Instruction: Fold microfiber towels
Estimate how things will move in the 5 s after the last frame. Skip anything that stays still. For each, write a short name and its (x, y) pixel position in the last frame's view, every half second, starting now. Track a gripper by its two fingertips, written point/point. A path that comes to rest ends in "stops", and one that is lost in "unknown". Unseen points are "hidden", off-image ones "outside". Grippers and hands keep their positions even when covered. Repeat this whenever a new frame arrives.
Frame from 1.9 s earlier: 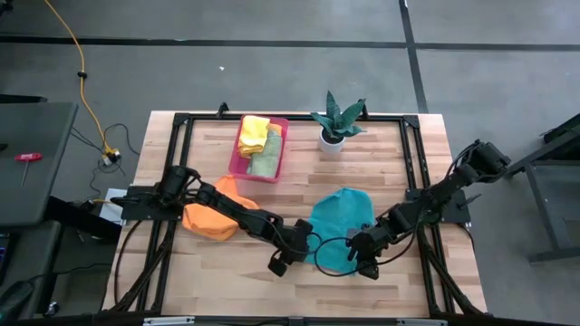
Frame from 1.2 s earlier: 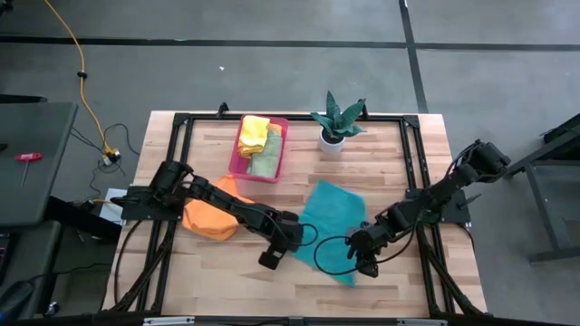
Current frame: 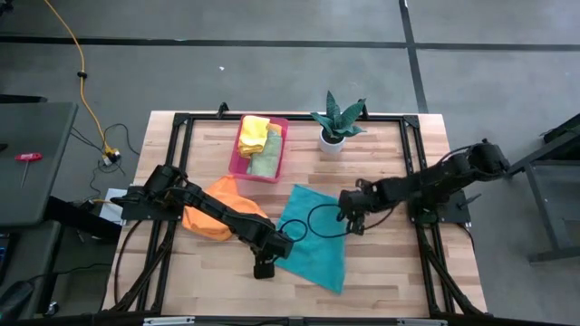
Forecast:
robot's right gripper: (347, 214)/(349, 206) (341, 204)/(342, 197) (334, 196)/(335, 195) (333, 221)/(333, 221) (316, 223)/(316, 223) (345, 216)/(345, 216) (349, 219)/(352, 217) (339, 224)/(344, 221) (328, 226)/(331, 224) (311, 232)/(315, 229) (316, 225)/(318, 218)

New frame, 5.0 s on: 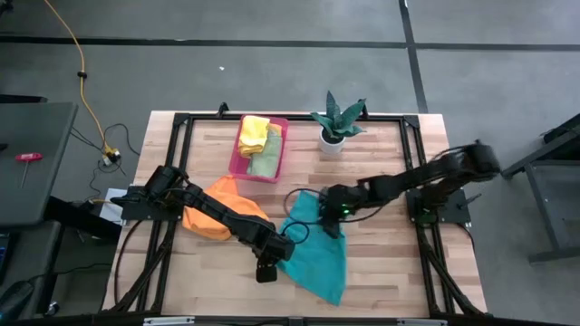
robot's right gripper: (316, 225)/(318, 218) (356, 229)/(357, 222) (346, 231)/(345, 223) (328, 237)/(327, 229) (328, 236)/(327, 228) (345, 232)/(345, 226) (342, 231)/(345, 229) (336, 234)/(340, 234) (330, 233)/(334, 233) (330, 229)/(333, 230) (334, 221)/(334, 221)

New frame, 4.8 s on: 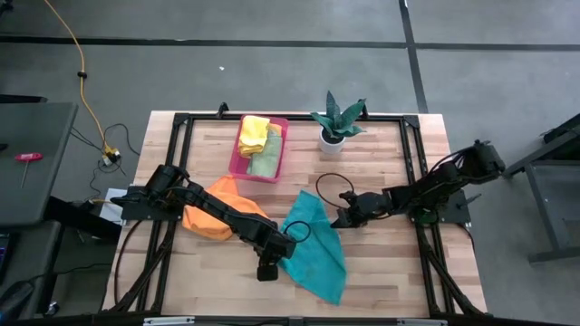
teal microfiber towel: (314, 248) (319, 238) (323, 228) (325, 223) stops
robot's left gripper: (274, 259)/(274, 259) (273, 259)/(273, 259) (279, 256)/(279, 256) (281, 255)/(281, 255) (283, 246)/(283, 247) (275, 262)/(275, 269) (284, 246)/(282, 254) (280, 247)/(277, 255) stops
robot's right gripper: (331, 227)/(331, 227) (349, 207)/(349, 207) (364, 194)/(364, 194) (363, 194)/(366, 194) (364, 183)/(371, 181) (364, 184)/(370, 182) (357, 203)/(361, 198) (355, 226)/(359, 219) (350, 228)/(354, 222) stops

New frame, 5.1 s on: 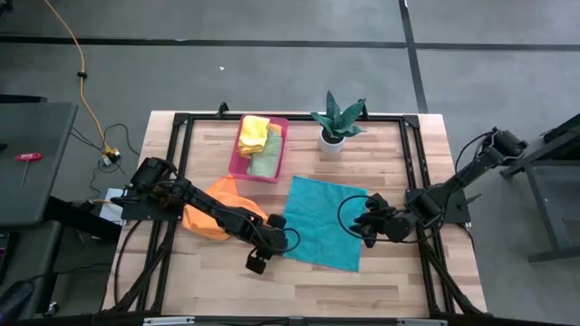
robot's left gripper: (279, 250)/(277, 254) (278, 250)/(278, 251) (278, 249)/(278, 249) (278, 249)/(278, 249) (278, 249)/(278, 249) (278, 251)/(278, 251) (274, 255)/(274, 255) (284, 233)/(284, 233) (291, 211)/(291, 211) (293, 203)/(293, 203) (293, 198)/(293, 198)
robot's right gripper: (350, 228)/(354, 222) (351, 238)/(354, 230) (358, 276)/(357, 265) (355, 276)/(354, 265) (356, 274)/(355, 266) (357, 271)/(357, 270) (361, 272)/(361, 272) (366, 243)/(366, 243) (366, 227)/(366, 227) (366, 214)/(366, 214) (367, 209)/(367, 209)

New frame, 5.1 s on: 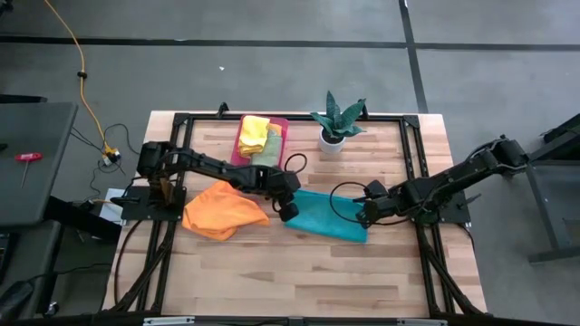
robot's left gripper: (293, 197)/(293, 198) (294, 190)/(295, 192) (294, 183)/(297, 191) (296, 204)/(297, 212) (296, 201)/(297, 209) (296, 202)/(298, 210) (295, 203)/(297, 210) (295, 206)/(297, 214) (294, 204)/(296, 212) (300, 192)/(303, 198) (302, 192)/(303, 192)
robot's right gripper: (367, 209)/(367, 209) (365, 208)/(368, 206) (366, 203)/(376, 196) (368, 210)/(373, 202) (369, 212)/(373, 204) (368, 210)/(370, 205) (364, 202)/(365, 202) (366, 194)/(366, 194) stops

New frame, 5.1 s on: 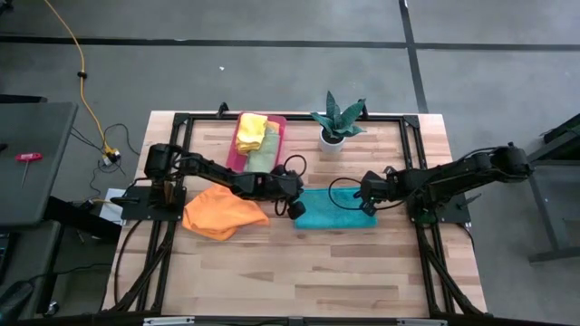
robot's left gripper: (302, 192)/(302, 192) (299, 193)/(299, 193) (297, 190)/(297, 190) (302, 214)/(302, 214) (304, 223)/(305, 231) (301, 221)/(301, 231) (297, 225)/(296, 235) (297, 226)/(297, 235) (295, 232)/(295, 232) stops
robot's right gripper: (369, 191)/(369, 191) (372, 190)/(372, 190) (370, 192)/(374, 188) (361, 196)/(366, 187) (365, 208)/(370, 198) (365, 208)/(370, 198) (365, 207)/(370, 197) (363, 208)/(369, 198) (370, 228)/(371, 215) (370, 234)/(370, 222) (371, 230)/(371, 225)

